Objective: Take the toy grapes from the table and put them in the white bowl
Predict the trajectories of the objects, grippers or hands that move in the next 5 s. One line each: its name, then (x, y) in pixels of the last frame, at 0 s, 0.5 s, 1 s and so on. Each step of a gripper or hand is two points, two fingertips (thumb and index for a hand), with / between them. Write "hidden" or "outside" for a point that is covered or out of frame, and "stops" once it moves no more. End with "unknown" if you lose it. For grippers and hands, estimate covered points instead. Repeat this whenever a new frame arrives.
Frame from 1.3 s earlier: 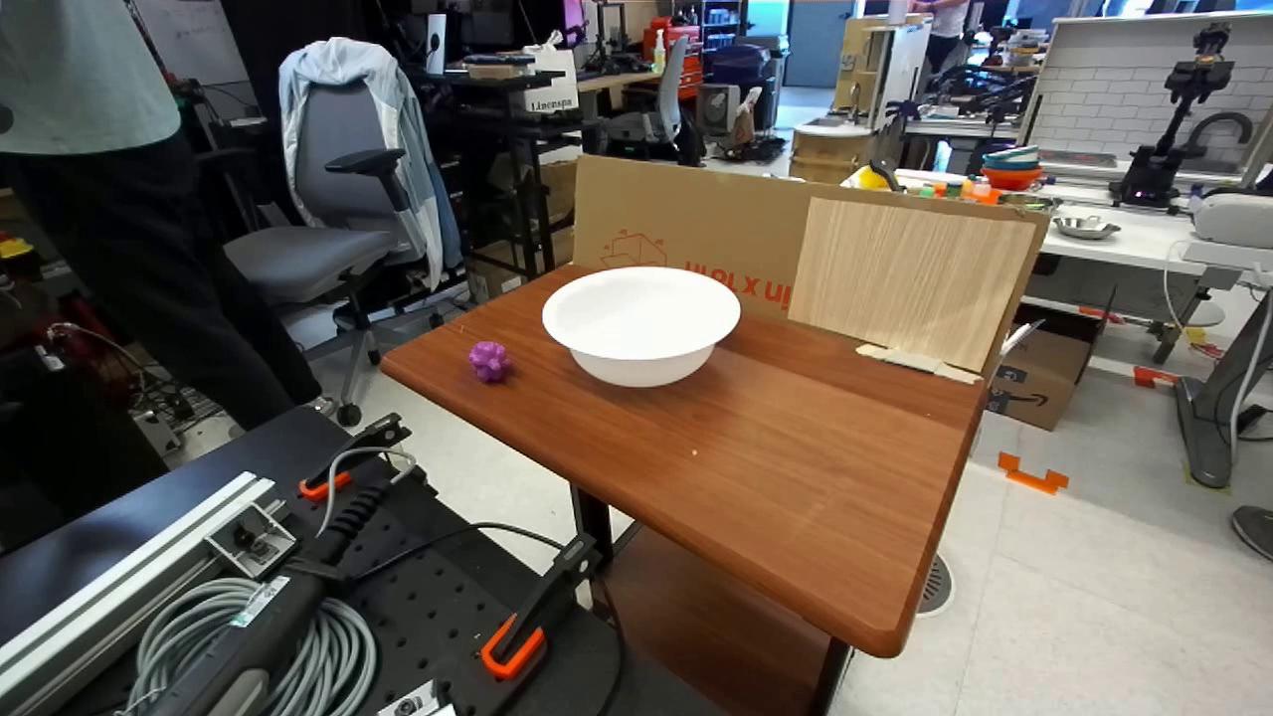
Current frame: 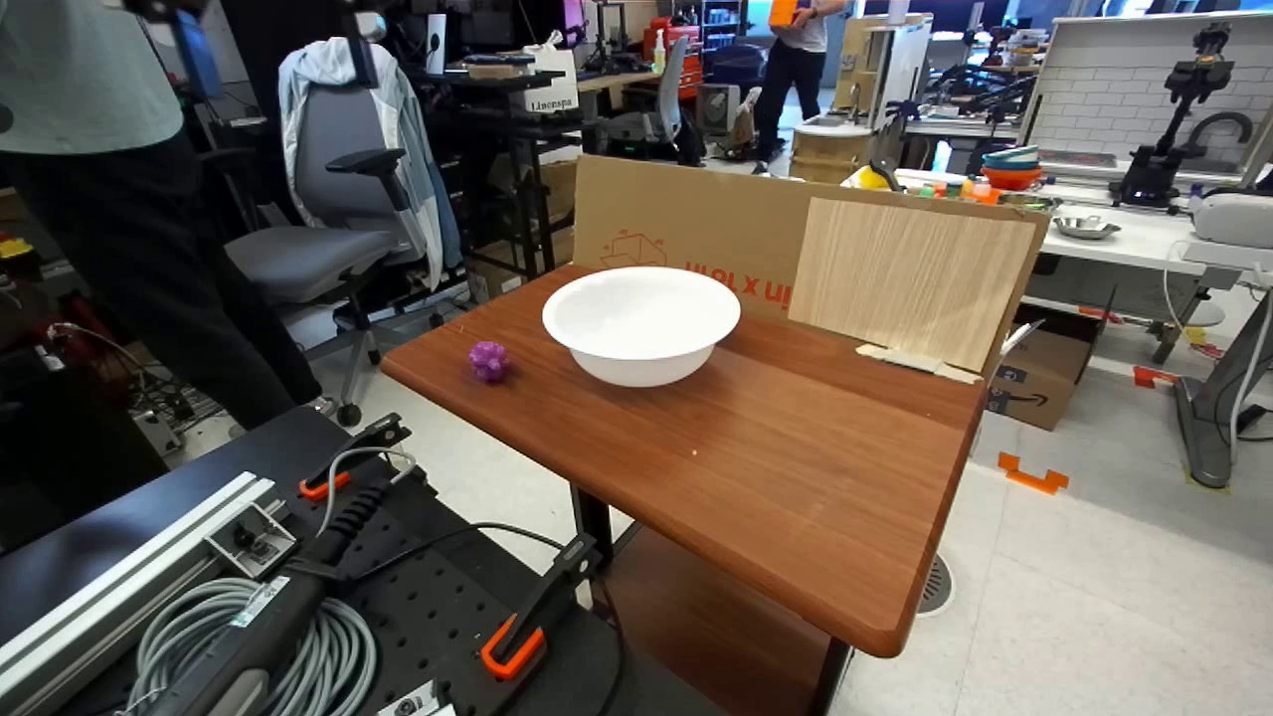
large orange and purple cube: (784, 10) (754, 11) (724, 12) (716, 13) (652, 22) (596, 19) (533, 12) hidden (123, 44) hidden hidden
hand on the left: (794, 14)/(790, 22) (771, 15)/(764, 25) (748, 16)/(738, 28) (744, 16)/(736, 29) (680, 28)/(670, 53) (620, 35)/(605, 64) (547, 34)/(533, 66) outside (133, 85)/(163, 137) outside outside
hand on the right: outside outside outside (702, 12)/(706, 28) outside (571, 36)/(581, 56) outside outside outside outside outside
gripper: (366, 84)/(220, 95) (487, 162)/(387, 171) (483, 174)/(382, 183) (483, 189)/(384, 202) (548, 214)/(467, 236) (541, 240)/(461, 260) (527, 272)/(448, 290) (535, 304)/(460, 318) (518, 304)/(444, 318) (514, 318)/(439, 332) (522, 328)/(445, 341)

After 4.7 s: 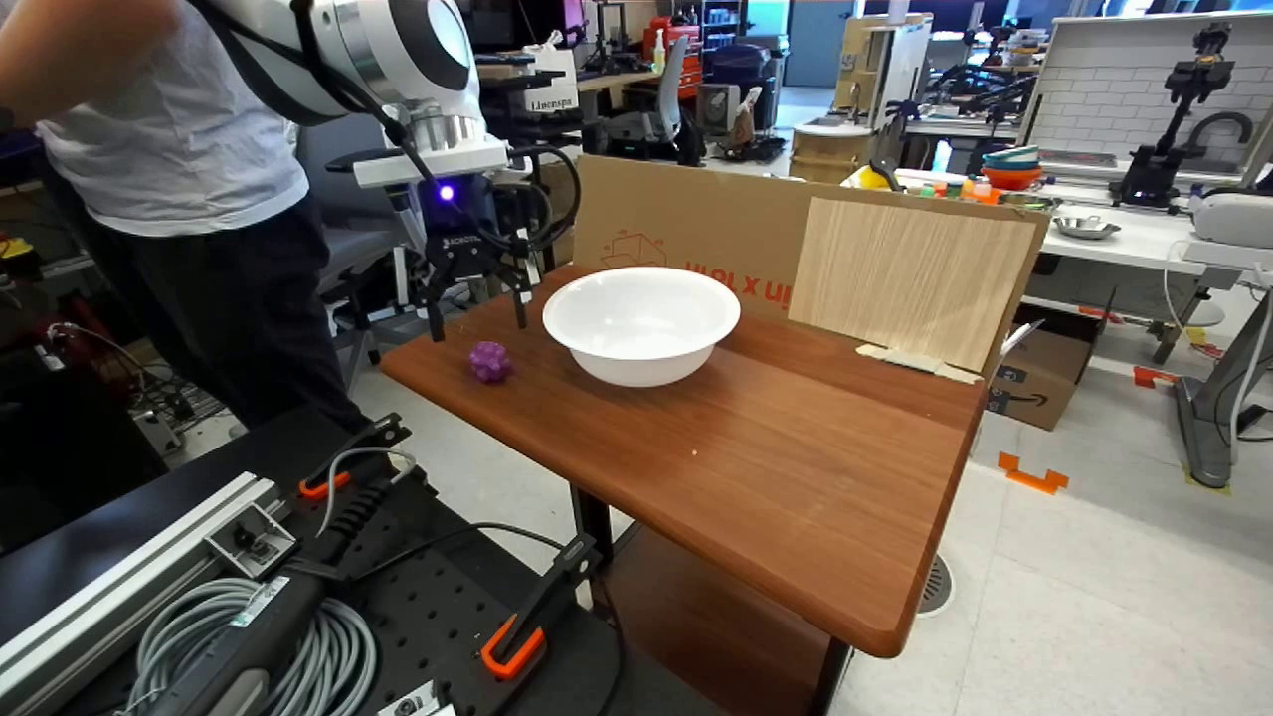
purple toy grapes: (489, 362) (489, 362) (489, 362) (489, 362) (488, 362) (482, 362) (473, 360) (496, 328) (538, 319) (584, 316) (599, 333)
gripper: (523, 326)/(446, 339) (521, 327)/(445, 340) (507, 318)/(437, 338) (506, 321)/(436, 341) (511, 345)/(439, 363) (508, 364)/(465, 372) (500, 364)/(465, 371) (511, 338)/(473, 338) (599, 285)/(562, 278) (609, 328)/(577, 320) (630, 351)/(582, 335)

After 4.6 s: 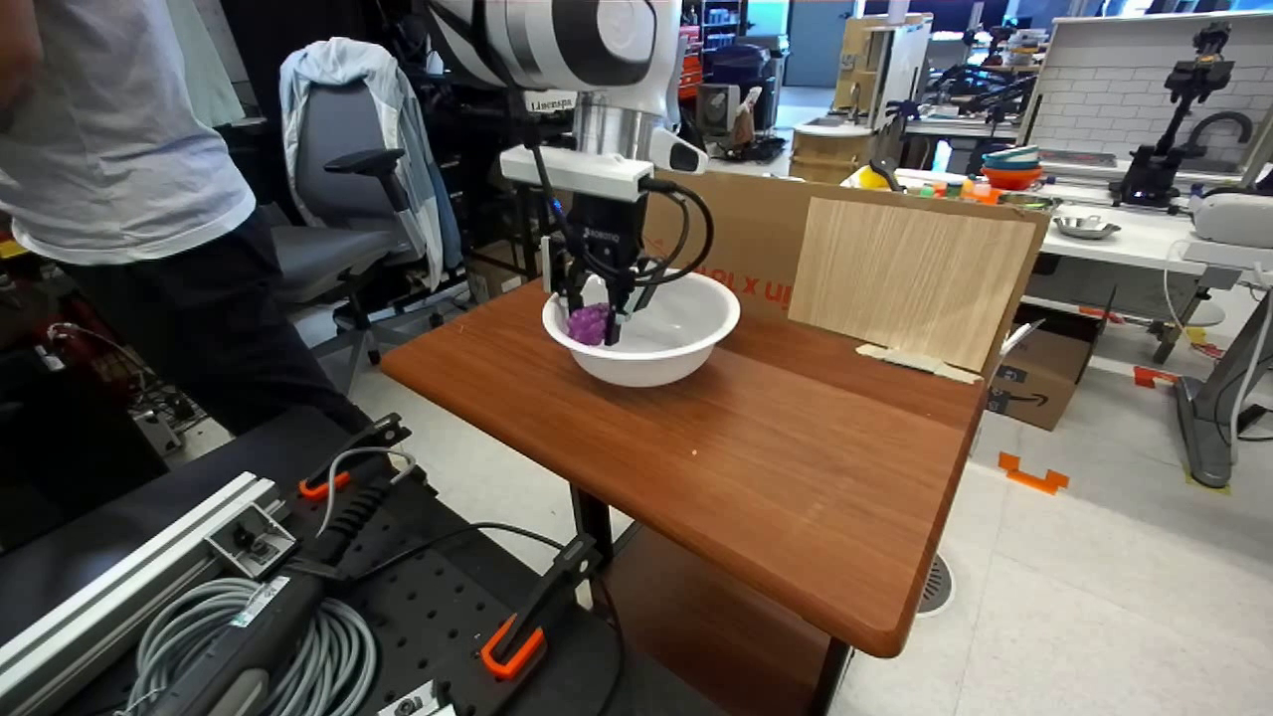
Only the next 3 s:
gripper: (611, 344)/(579, 334) (632, 350)/(583, 333) (641, 349)/(580, 329) (638, 347)/(574, 327) (624, 335)/(557, 316) (595, 327)/(523, 309) (590, 329)/(518, 311)

